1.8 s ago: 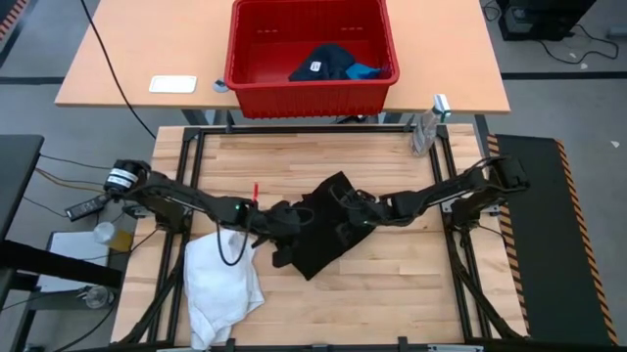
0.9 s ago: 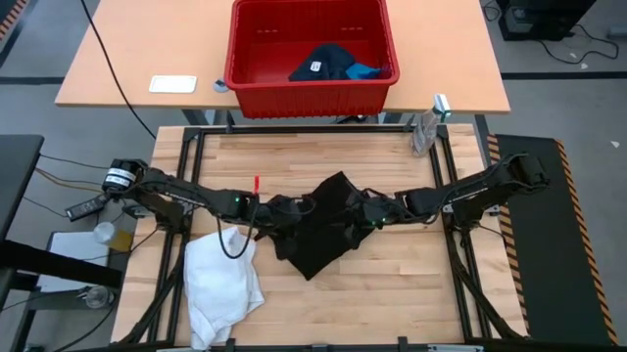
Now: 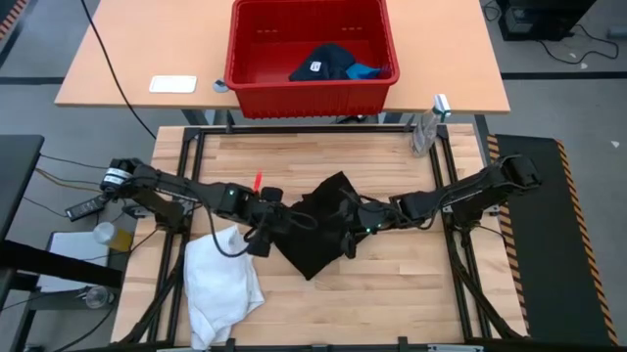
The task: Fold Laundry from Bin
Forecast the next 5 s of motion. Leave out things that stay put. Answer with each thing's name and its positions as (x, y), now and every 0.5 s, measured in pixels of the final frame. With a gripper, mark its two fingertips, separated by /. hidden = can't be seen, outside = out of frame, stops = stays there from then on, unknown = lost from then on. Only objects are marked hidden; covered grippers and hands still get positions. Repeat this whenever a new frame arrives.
black garment: (321, 227) (321, 227) (321, 227) (321, 227) (322, 234) (322, 236) stops
robot's left gripper: (281, 219)/(278, 232) (274, 213)/(269, 224) (263, 227)/(262, 237) (271, 230)/(269, 239) (284, 260)/(284, 261) (288, 261)/(288, 262) (287, 261)/(287, 262) (287, 259)/(287, 262) (276, 258)/(275, 274) (309, 254)/(310, 268) (311, 261)/(312, 271)
robot's right gripper: (322, 235)/(326, 219) (325, 237)/(331, 226) (328, 248)/(333, 237) (329, 254)/(334, 244) (333, 263)/(335, 250) (318, 239)/(322, 228) (316, 237)/(319, 228) (315, 238)/(319, 230) (318, 247)/(321, 239) (317, 236)/(322, 228) (318, 239)/(322, 231)

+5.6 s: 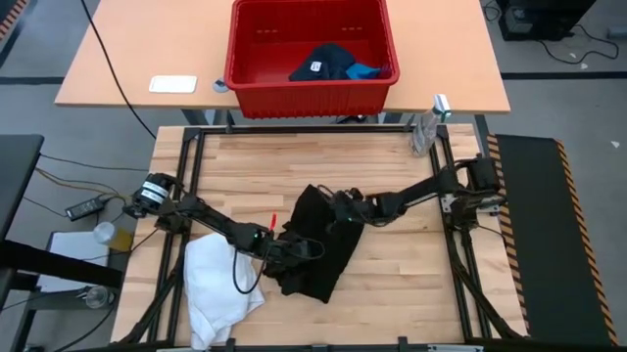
robot's left gripper: (308, 265)/(309, 276) (310, 258)/(310, 269) (317, 230)/(318, 240) (318, 211)/(320, 220) (321, 226)/(322, 236) (289, 251)/(289, 262) (291, 253)/(288, 264) (283, 254)/(281, 265) (300, 252)/(299, 264) (296, 250)/(296, 260) (304, 251)/(305, 262)
robot's right gripper: (326, 217)/(331, 210) (324, 212)/(328, 206) (334, 252)/(336, 245) (331, 260)/(334, 253) (328, 262)/(329, 255) (331, 272)/(331, 264) (330, 279)/(330, 264) (327, 271)/(328, 257) (325, 264)/(327, 252) (333, 267)/(336, 256) (330, 267)/(333, 255)

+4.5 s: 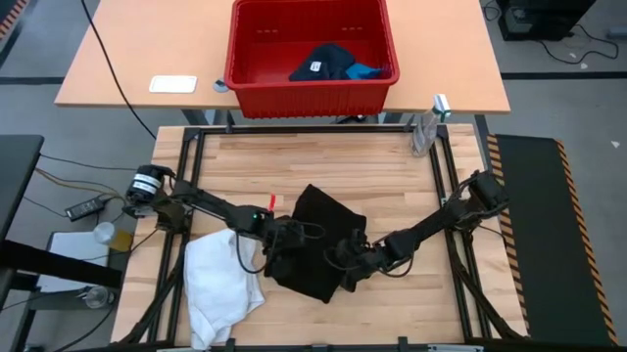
robot's left gripper: (296, 250)/(296, 260) (304, 251)/(305, 262) (296, 259)/(293, 272) (283, 267)/(271, 282) (289, 265)/(274, 278) (277, 271)/(264, 281) (269, 276)/(269, 276) (269, 277)/(269, 277) (294, 283)/(294, 283) (296, 289)/(296, 289) (300, 279)/(300, 279)
robot's right gripper: (333, 267)/(336, 256) (330, 267)/(333, 255) (343, 297)/(343, 281) (344, 291)/(347, 270) (341, 286)/(347, 269) (340, 284)/(345, 269) (334, 286)/(338, 272) (325, 283)/(328, 269) (328, 304)/(330, 289) (351, 319)/(352, 301) (339, 307)/(339, 286)

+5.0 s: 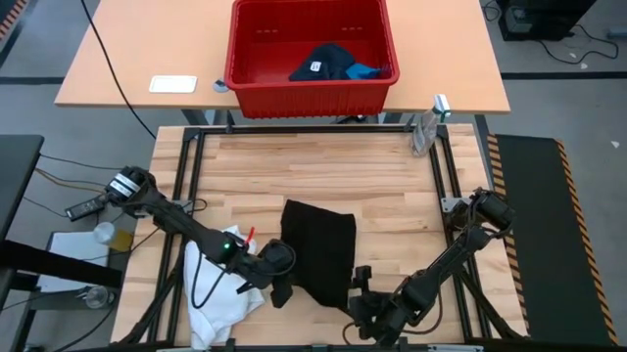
black garment: (316, 251) (316, 249) (315, 247) (313, 245) (315, 242) (318, 233) (315, 229) stops
robot's left gripper: (300, 279)/(300, 279) (300, 275)/(300, 275) (298, 274)/(298, 275) (294, 276)/(294, 277) (294, 268)/(294, 268) (308, 236)/(308, 236) (304, 215)/(304, 215) (300, 197)/(300, 197) (298, 196)/(299, 198) (291, 183)/(294, 195) (293, 216)/(292, 225)
robot's right gripper: (339, 307)/(339, 286) (337, 293)/(343, 273) (322, 271)/(325, 259) (317, 242)/(319, 232) (330, 234)/(331, 224) (333, 236)/(335, 228) (331, 242)/(333, 234) stops

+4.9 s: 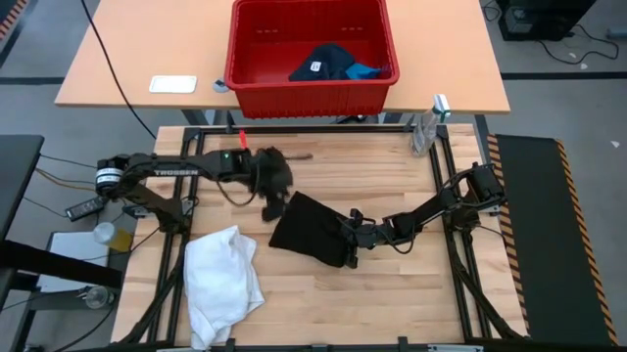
robot's left gripper: (290, 196)/(291, 206) (314, 245)/(311, 254) (320, 233)/(320, 241) (321, 233)/(320, 241) (321, 232)/(321, 241) (325, 245)/(325, 254) (347, 232)/(348, 240) stops
robot's right gripper: (331, 245)/(332, 237) (330, 245)/(332, 237) (331, 246)/(333, 239) (359, 215)/(364, 210) (357, 214)/(361, 209) (355, 218)/(358, 213) (354, 224)/(357, 219) (361, 224)/(363, 219) (355, 225)/(357, 219) (351, 231)/(354, 225) (377, 221)/(380, 217)

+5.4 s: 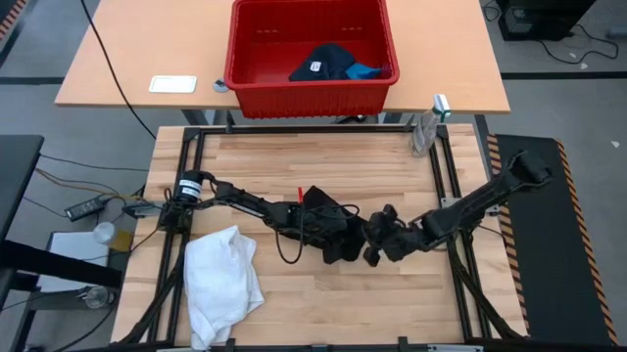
black garment: (323, 224) (322, 224) (318, 221) (314, 217) (311, 216) (312, 216) (314, 217) (316, 218) (317, 219) (320, 220) (323, 222)
robot's left gripper: (349, 232)/(350, 240) (349, 231)/(351, 239) (334, 222)/(333, 231) (322, 215)/(316, 228) (308, 207)/(305, 219) (315, 210)/(313, 222) (315, 203)/(314, 215) (297, 203)/(297, 214) (299, 240)/(300, 250) (296, 235)/(298, 244) (297, 212)/(300, 222)
robot's right gripper: (356, 231)/(357, 229) (351, 235)/(352, 233) (352, 237)/(353, 235) (351, 236)/(352, 234) (350, 238)/(351, 236) (326, 218)/(326, 217) (333, 223)/(334, 223) (343, 211)/(343, 211) (359, 196)/(361, 193) (350, 210)/(350, 209) (349, 246)/(349, 246)

